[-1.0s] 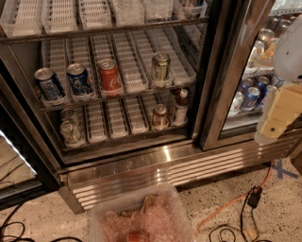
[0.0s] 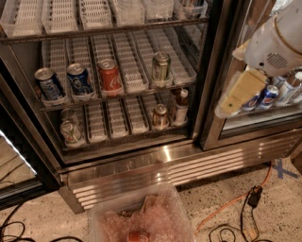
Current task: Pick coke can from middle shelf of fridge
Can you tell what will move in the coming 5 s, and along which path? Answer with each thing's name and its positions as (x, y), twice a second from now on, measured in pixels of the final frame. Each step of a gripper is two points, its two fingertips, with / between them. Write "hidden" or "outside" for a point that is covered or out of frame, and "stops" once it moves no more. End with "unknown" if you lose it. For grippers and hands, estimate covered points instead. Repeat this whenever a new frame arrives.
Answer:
robot gripper with yellow fingers: (221, 114)/(235, 54) (196, 101)/(214, 51) (184, 96)/(202, 51) (165, 93)/(183, 50) (133, 91)/(152, 50) (124, 94)/(141, 56) (114, 97)/(131, 63) (108, 99)/(124, 66) (108, 98)/(126, 65) (102, 99)/(118, 64) (98, 100)/(113, 64)

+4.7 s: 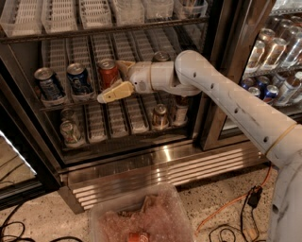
robot gripper with yellow fingers: (100, 99)/(115, 64) (96, 101)/(112, 65) (92, 102)/(109, 64) (88, 100)/(106, 64) (86, 97)/(106, 66) (86, 96)/(105, 66) (87, 90)/(102, 68) (90, 84)/(99, 70) (93, 80)/(98, 71) (94, 78)/(99, 69) (94, 76)/(99, 66)

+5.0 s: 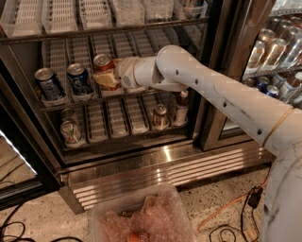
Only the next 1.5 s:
red coke can: (107, 73) (106, 70) (111, 62) (117, 55)
robot gripper with yellow fingers: (94, 76)/(99, 66) (93, 74)/(99, 60) (99, 69)/(106, 47) (104, 66)/(113, 36)

